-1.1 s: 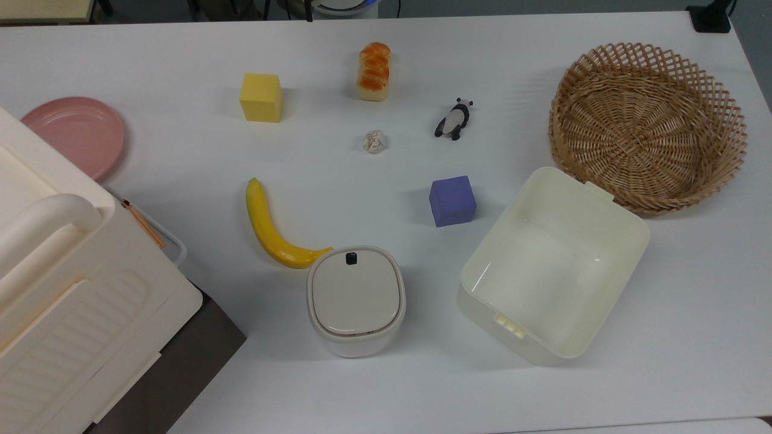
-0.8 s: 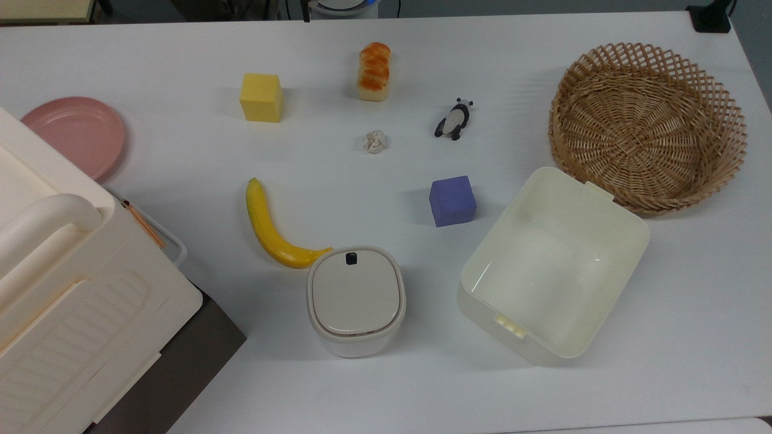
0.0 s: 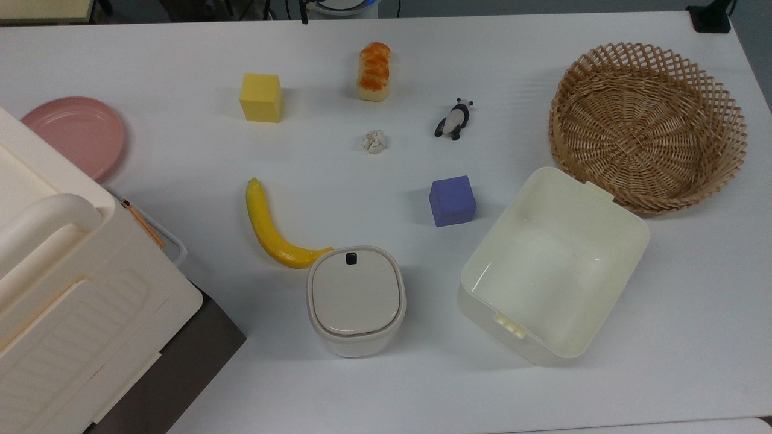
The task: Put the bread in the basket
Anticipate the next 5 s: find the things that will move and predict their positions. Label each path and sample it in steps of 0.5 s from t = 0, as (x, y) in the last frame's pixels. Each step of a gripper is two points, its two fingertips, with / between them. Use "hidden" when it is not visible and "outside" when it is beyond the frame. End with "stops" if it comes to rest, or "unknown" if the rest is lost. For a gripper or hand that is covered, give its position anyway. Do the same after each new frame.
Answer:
bread roll: (374, 71) (374, 71) (374, 71) (374, 71) (374, 71) (374, 71) (374, 71) (374, 71) (374, 71) (372, 68) (366, 44)
robot gripper: outside outside outside outside outside outside (351, 38)/(405, 36) (352, 68)/(402, 67) (348, 69)/(393, 69) (360, 66)/(384, 66) (355, 38)/(379, 38)

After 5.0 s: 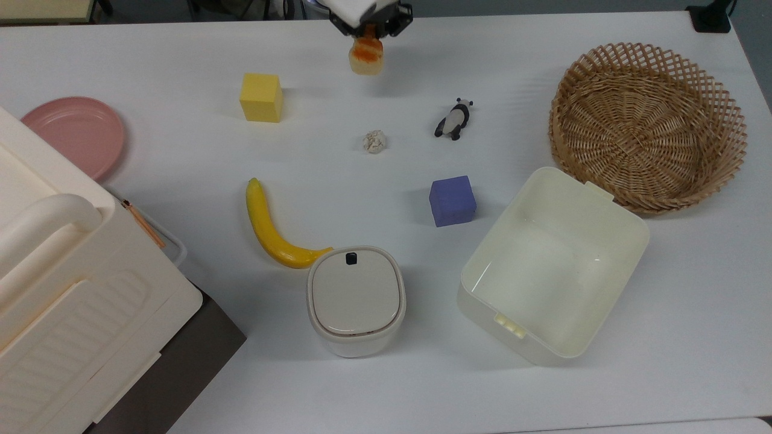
bread roll: (368, 45) (316, 40) (324, 86) (414, 93) (516, 81) (592, 63) (617, 75) (605, 109) stops
robot gripper: (357, 39)/(381, 39) (303, 31)/(333, 32) (310, 76)/(341, 76) (398, 87)/(428, 82) (498, 80)/(527, 69) (573, 65)/(599, 51) (598, 79)/(623, 63) (586, 113)/(611, 98) (587, 113)/(627, 97) (559, 69)/(616, 60) (413, 78)/(481, 81)

